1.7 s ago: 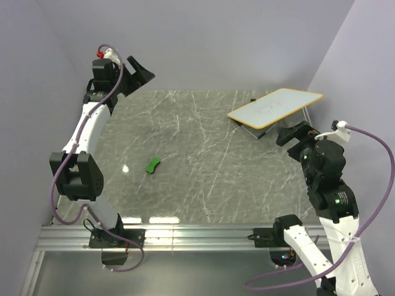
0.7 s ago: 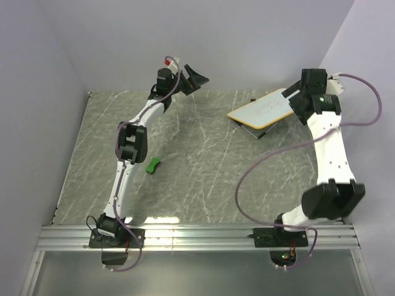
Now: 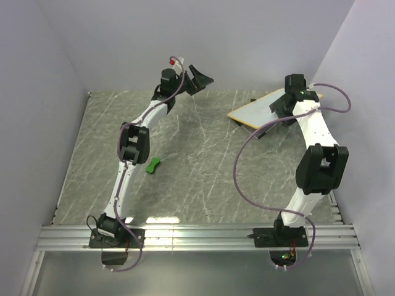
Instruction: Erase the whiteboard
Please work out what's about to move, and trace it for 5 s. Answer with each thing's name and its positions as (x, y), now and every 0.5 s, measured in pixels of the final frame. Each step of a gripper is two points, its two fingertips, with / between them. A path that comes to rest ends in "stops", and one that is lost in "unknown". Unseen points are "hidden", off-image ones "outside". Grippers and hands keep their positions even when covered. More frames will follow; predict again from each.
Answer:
yellow-framed whiteboard: (274, 108) (282, 107) (289, 106) (293, 107) (279, 116) (273, 122) (262, 130) (234, 145) (245, 136) (255, 133) (264, 129)
wire easel stand with black feet: (257, 118) (264, 123) (271, 128) (277, 132) (275, 132) (271, 131) (263, 130) (231, 126) (227, 125) (225, 126) (223, 128)
robot's left gripper: (205, 87)/(213, 80) (216, 91)/(224, 85) (229, 102)/(239, 98) (224, 104)/(235, 99) (220, 109)/(233, 104) (210, 110)/(224, 105) (208, 113)/(222, 109) (206, 117)/(222, 113) (201, 106)/(217, 103) (209, 106)/(222, 103) (217, 121)/(223, 118)
robot's right gripper: (274, 113)/(283, 124) (274, 101)/(274, 101) (291, 108)/(291, 108) (298, 112)/(298, 112) (285, 118)/(285, 118) (281, 125)/(281, 125) (272, 131)/(272, 131) (242, 157)/(242, 157) (257, 149)/(257, 149) (280, 152)/(280, 152) (278, 142)/(278, 142)

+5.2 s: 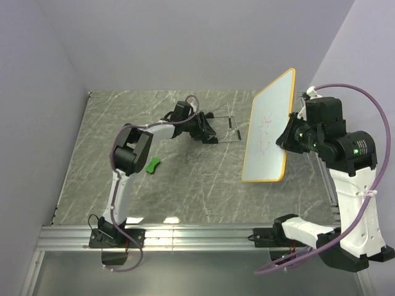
yellow-framed whiteboard: (269, 128) (251, 124) (237, 113) (230, 106) (226, 111) (228, 112) stops
robot's left gripper: (210, 137)/(216, 133) (209, 135)/(225, 130) (152, 118)/(172, 110) (134, 130)/(155, 123) (134, 128)/(155, 122) (143, 126)/(163, 120) (148, 126)/(166, 121) (151, 152)/(168, 149) (148, 162)/(165, 160) (148, 162)/(164, 162) (153, 165)/(160, 164)
robot's right gripper: (279, 141)/(279, 141) (268, 139)/(268, 139) (247, 116)/(247, 116) (239, 106)/(239, 106) (236, 109)/(236, 109) (237, 108)/(247, 113) (246, 100)/(258, 108) (254, 96)/(267, 103) (253, 108)/(265, 116) (254, 110)/(267, 117) (255, 112)/(268, 119)

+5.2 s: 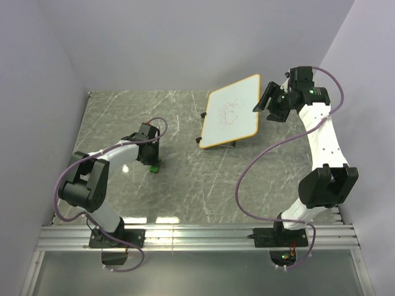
yellow-framed whiteboard: (231, 112) (231, 112) (230, 112) (227, 113) (226, 120) (227, 131) (227, 126) (227, 125) (226, 125) stops
green bone-shaped eraser: (156, 165) (179, 128) (210, 102) (229, 111) (227, 115) (221, 118) (233, 121) (226, 116) (218, 126) (224, 145) (224, 139)
robot's left gripper: (156, 164)/(157, 164) (180, 107)/(181, 107) (216, 108)/(216, 108) (233, 107)/(233, 107) (227, 117)/(227, 117) (221, 118)/(221, 118) (238, 124)/(239, 124) (227, 114)/(227, 114) (214, 129)/(214, 129) (226, 147)/(226, 148) (223, 138)/(223, 138)
robot's right gripper: (254, 110)/(267, 118) (250, 117)/(261, 125) (251, 109)/(258, 114) (244, 109)/(244, 109) (245, 124)/(245, 124) (246, 133)/(246, 133) (246, 127)/(246, 127) (246, 127)/(246, 127) (245, 126)/(245, 126) (245, 124)/(245, 124) (245, 122)/(245, 122)

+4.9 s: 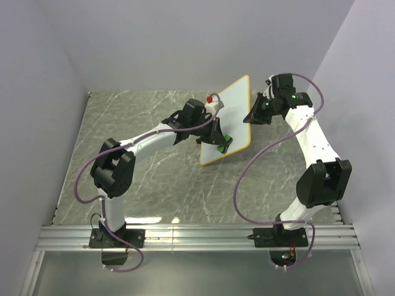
yellow-framed whiteboard: (226, 121) (226, 122) (226, 124) (227, 122) (228, 118) (219, 134) (219, 135) (220, 134) (221, 130) (220, 125) (219, 127)
green bone-shaped eraser: (225, 144) (219, 124) (217, 123) (235, 127) (238, 122) (222, 109) (224, 120) (223, 141) (208, 156) (203, 137) (191, 113)
robot's left gripper: (226, 144)/(226, 144) (220, 124)/(220, 124) (219, 124)/(220, 124) (239, 133)/(239, 133) (239, 119)/(239, 119) (226, 106)/(226, 106) (222, 119)/(223, 119) (223, 143)/(223, 143) (210, 159)/(210, 159) (204, 143)/(204, 143) (186, 105)/(186, 105)
robot's right gripper: (245, 122)/(245, 122) (244, 123)/(244, 123) (244, 125)/(244, 125) (244, 125)/(244, 125) (247, 121)/(247, 121) (238, 136)/(238, 136) (238, 134)/(238, 134) (238, 132)/(238, 132) (239, 129)/(239, 129) stops

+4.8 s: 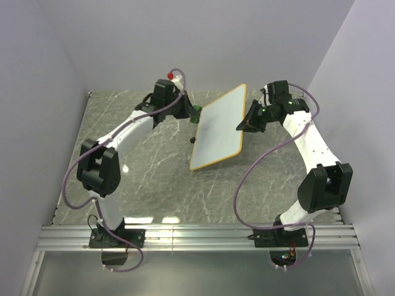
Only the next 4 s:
green bone-shaped eraser: (196, 114) (180, 111) (172, 116) (168, 121) (161, 124) (150, 130) (155, 142) (158, 146) (158, 146)
robot's left gripper: (196, 114)/(197, 114) (178, 107)/(178, 107) (172, 117)/(172, 117) (168, 122)/(168, 122) (161, 124)/(162, 124) (147, 125)/(149, 125) (143, 139)/(161, 135) (136, 115)/(157, 109) (137, 106)/(157, 101)
robot's right gripper: (238, 129)/(238, 129) (238, 125)/(238, 125) (238, 122)/(238, 122) (234, 120)/(244, 127) (254, 116)/(268, 125) (270, 132)/(284, 141) (270, 142)/(285, 150) (266, 131)/(280, 137) (261, 128)/(275, 135)

